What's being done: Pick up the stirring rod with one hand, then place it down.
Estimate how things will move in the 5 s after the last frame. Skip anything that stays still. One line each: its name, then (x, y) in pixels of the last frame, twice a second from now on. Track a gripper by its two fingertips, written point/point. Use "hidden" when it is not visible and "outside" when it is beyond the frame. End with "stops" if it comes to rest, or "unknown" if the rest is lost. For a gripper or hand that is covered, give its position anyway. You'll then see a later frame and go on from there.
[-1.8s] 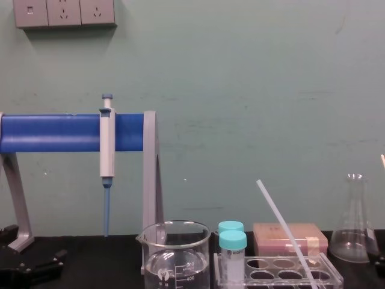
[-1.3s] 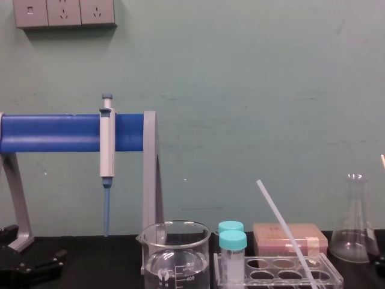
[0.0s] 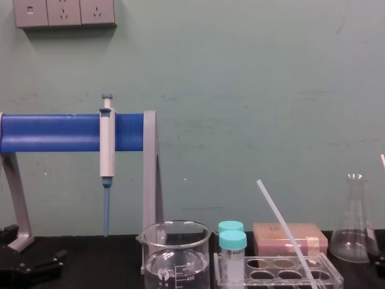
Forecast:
right black gripper: (371, 257)/(384, 234) (371, 257)/(384, 234) (368, 235)/(384, 211) (338, 214)/(372, 189) (309, 210)/(341, 187) (285, 211)/(312, 191) (272, 215)/(296, 198) (264, 220)/(286, 204) (262, 223)/(284, 206) (261, 224)/(282, 208) (263, 221)/(280, 209)

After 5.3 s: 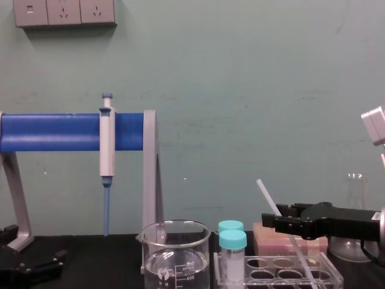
translucent white stirring rod: (292, 243) (294, 242) (294, 226) (292, 198) (312, 173) (335, 179) (346, 187) (347, 190) (349, 194) stops
right black gripper: (265, 220)/(279, 210) (270, 217)/(277, 213) (273, 199)/(277, 197) (273, 171)/(277, 169) (291, 146)/(297, 142) (316, 150)/(323, 146) (328, 157)/(335, 152) (329, 160)/(337, 156) (331, 163)/(338, 159) stops

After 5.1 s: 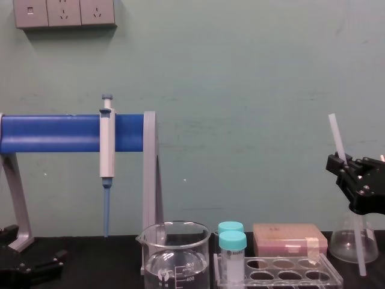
translucent white stirring rod: (349, 194) (349, 194) (349, 194) (349, 194) (348, 195) (347, 194) (342, 186) (329, 186) (316, 190) (304, 195) (291, 199)
right black gripper: (331, 164)/(339, 160) (331, 164)/(339, 160) (331, 164)/(339, 160) (331, 164)/(339, 160) (330, 164)/(338, 160) (328, 163)/(336, 159) (322, 159)/(330, 155) (312, 160)/(319, 156) (299, 165)/(306, 161) (286, 171)/(292, 166) (273, 176)/(279, 172)

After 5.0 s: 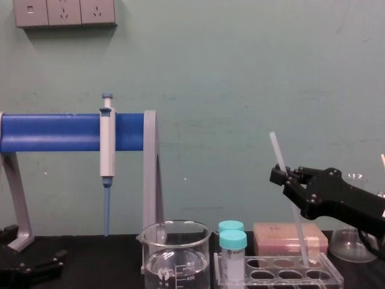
translucent white stirring rod: (291, 199) (290, 212) (289, 215) (289, 215) (289, 224) (290, 243) stops
right black gripper: (273, 176)/(279, 172) (272, 188)/(278, 184) (271, 190)/(277, 186) (271, 189)/(277, 185) (267, 191)/(278, 182) (260, 195)/(281, 177) (258, 187)/(285, 166) (268, 159)/(301, 145) (281, 162)/(320, 157) (292, 193)/(336, 192) (292, 223)/(339, 222)

